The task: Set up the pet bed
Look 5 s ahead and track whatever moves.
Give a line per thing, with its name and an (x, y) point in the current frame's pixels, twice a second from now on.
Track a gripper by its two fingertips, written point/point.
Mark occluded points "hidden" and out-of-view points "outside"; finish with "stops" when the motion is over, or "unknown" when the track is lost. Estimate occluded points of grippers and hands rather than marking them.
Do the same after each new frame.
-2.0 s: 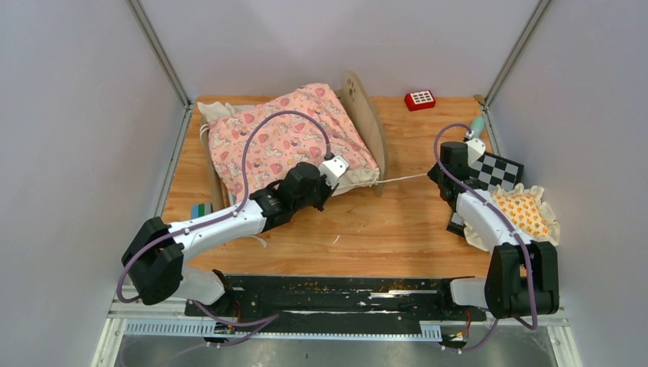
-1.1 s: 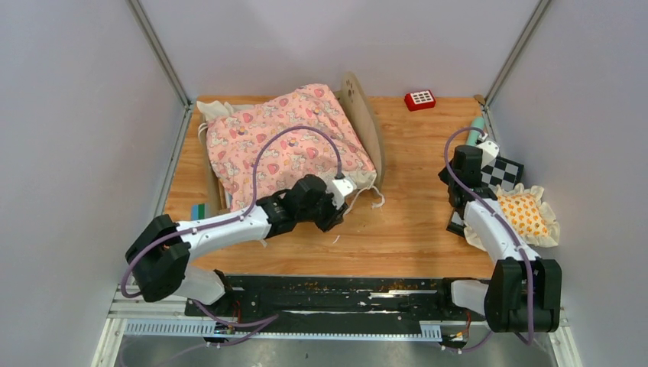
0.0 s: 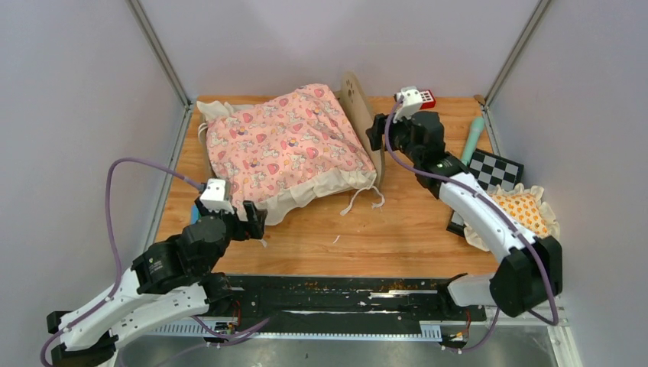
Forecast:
pink patterned cushion with cream ruffle and ties: (289, 150) (292, 152) (353, 138) (357, 135) (357, 135) (357, 135) (360, 142) (362, 149) (362, 156) (358, 164) (359, 158)
wooden pet bed frame: (298, 150) (302, 152) (360, 141) (364, 139) (364, 139) (364, 139) (370, 145) (377, 152) (378, 158) (370, 163) (372, 157)
robot's left gripper: (236, 207)/(266, 209) (216, 214)/(245, 211) (224, 210)/(255, 208) (233, 183)/(265, 182) (265, 152)/(286, 155) (272, 161)/(277, 162) (272, 186)/(273, 186) (291, 193)/(292, 193) (285, 197)/(287, 197) (280, 206)/(281, 206) (287, 198)/(289, 197)
robot's right gripper: (367, 131)/(387, 126) (380, 139)/(384, 138) (437, 144)/(446, 145) (444, 121)/(466, 123) (440, 134)/(460, 134) (435, 145)/(454, 145) (431, 155)/(448, 155) (414, 164)/(430, 162) (431, 176)/(445, 178) (436, 158)/(442, 159) (425, 146)/(433, 146)

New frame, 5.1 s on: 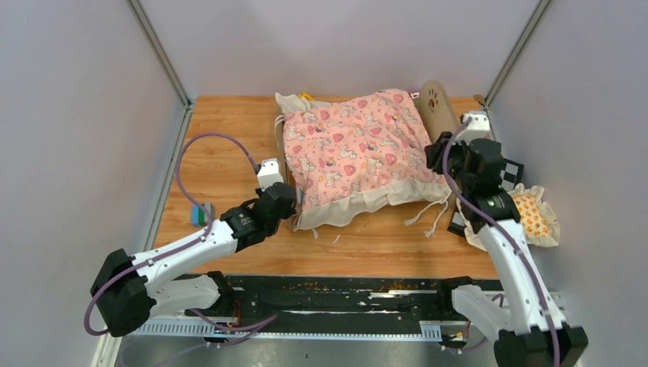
robot's left gripper: (287, 197)/(289, 197) (286, 198)/(288, 198) (286, 200)/(289, 199) (280, 191)/(304, 190) (231, 191)/(256, 184) (228, 205)/(254, 202) (231, 206)/(257, 204) (232, 206)/(258, 205) (233, 206)/(258, 205) (242, 202)/(264, 205) (275, 201)/(287, 208)
robot's right gripper: (428, 147)/(437, 148) (449, 166)/(465, 170) (438, 141)/(453, 144) (463, 124)/(492, 131) (327, 216)/(342, 209) (302, 235)/(312, 232) (292, 229)/(300, 227) (299, 224)/(308, 223) (296, 221)/(301, 220) (304, 218)/(304, 218) (309, 203)/(310, 203)

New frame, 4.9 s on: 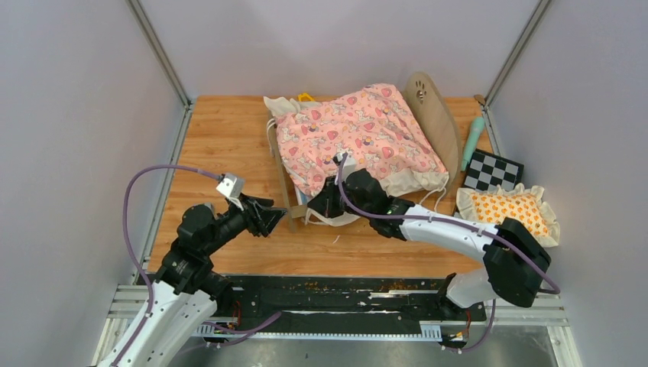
robot's left gripper: (274, 201)/(286, 208) (298, 205)/(305, 212) (301, 201)/(311, 209) (312, 202)/(319, 209) (318, 209)/(320, 211) (314, 219)/(314, 219) (301, 215)/(301, 215) (297, 220)/(297, 220) stops
robot's right gripper: (309, 204)/(309, 204) (313, 197)/(314, 197) (314, 197)/(314, 196) (314, 196)/(314, 196) (314, 194)/(314, 194) (313, 195)/(314, 195) (313, 196)/(315, 196) (305, 207)/(310, 207) (300, 205)/(306, 208) (293, 208)/(298, 211) (289, 203)/(294, 205)

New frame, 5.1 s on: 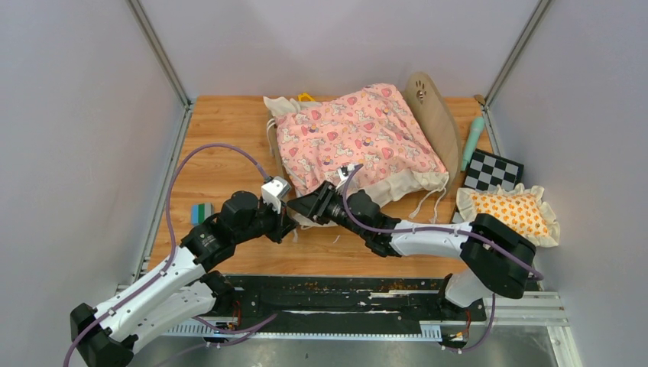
robot's left gripper: (298, 224)/(298, 224) (297, 223)/(299, 224) (288, 221)/(298, 228) (249, 202)/(267, 207) (241, 204)/(260, 209) stops
robot's right gripper: (288, 203)/(293, 205) (284, 203)/(288, 205) (287, 203)/(288, 203) (302, 181)/(303, 182) (320, 163)/(321, 163) (304, 159)/(304, 160) (292, 159)/(292, 159) (289, 164)/(289, 164) (285, 180)/(289, 182) (284, 192)/(296, 194) (285, 202)/(300, 202)

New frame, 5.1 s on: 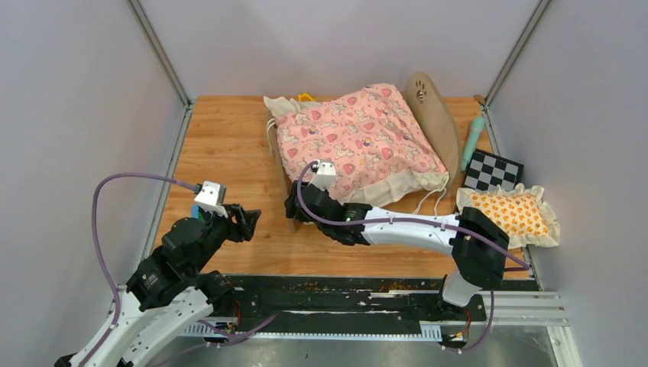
pink patterned cushion with cream ruffle and ties: (355, 152) (355, 152) (355, 152) (355, 152) (355, 151) (361, 153) (364, 154) stops
robot's left gripper: (241, 205)/(260, 210) (241, 205)/(260, 210) (249, 199)/(273, 206) (270, 192)/(292, 198) (284, 192)/(289, 193) (284, 184)/(284, 184) stops
robot's right gripper: (287, 203)/(302, 203) (291, 202)/(307, 202) (316, 221)/(329, 215) (324, 241)/(334, 232) (315, 236)/(325, 226) (306, 243)/(318, 227) (290, 228)/(302, 212) (283, 224)/(295, 209) (288, 219)/(289, 218) (297, 239)/(298, 239) (308, 254)/(313, 247)

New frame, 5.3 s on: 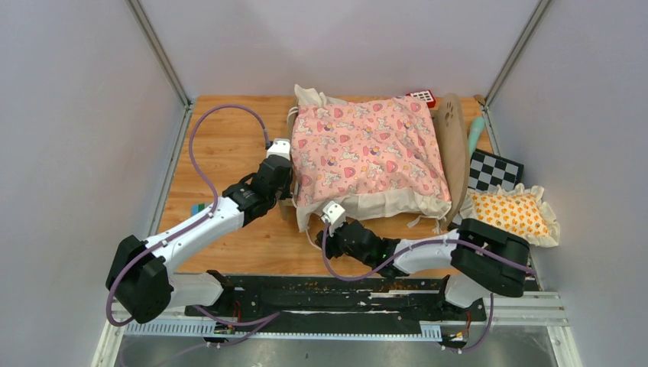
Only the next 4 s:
robot's right gripper: (316, 242)/(325, 232) (319, 231)/(325, 225) (310, 224)/(321, 217) (304, 222)/(316, 217) (296, 222)/(307, 217) (298, 219)/(299, 219) (299, 237)/(300, 236) (302, 253)/(303, 252) (324, 258)/(327, 256)

